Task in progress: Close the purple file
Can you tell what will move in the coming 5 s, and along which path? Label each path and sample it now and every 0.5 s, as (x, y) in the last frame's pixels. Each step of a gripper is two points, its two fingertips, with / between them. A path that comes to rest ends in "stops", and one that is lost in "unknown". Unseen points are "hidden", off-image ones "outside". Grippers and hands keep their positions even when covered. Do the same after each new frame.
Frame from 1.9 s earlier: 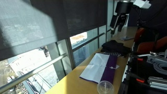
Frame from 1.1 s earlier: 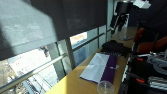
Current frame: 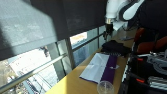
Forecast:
gripper: (110, 35)/(105, 39) (103, 42)/(100, 46) (101, 45)/(98, 49) (101, 47)/(99, 50) (102, 49)/(99, 52) (102, 52)/(99, 54) (101, 53)/(98, 54) (100, 54)/(97, 55) (99, 55)/(97, 56) (98, 55)/(98, 56) (98, 54)/(98, 54)

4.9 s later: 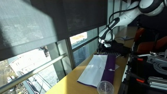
purple file with white pages: (99, 69) (104, 61) (108, 54) (110, 54) (110, 55) (108, 55) (105, 57) (104, 59) stops
gripper: (98, 55)/(98, 55) (99, 48)/(99, 48) (101, 37)/(101, 37) (102, 39)/(102, 39) (104, 40)/(104, 40) (100, 41)/(100, 41) (96, 46)/(96, 46) (93, 48)/(93, 50) (100, 39)/(97, 44) (107, 30)/(101, 35) (108, 29)/(102, 33)

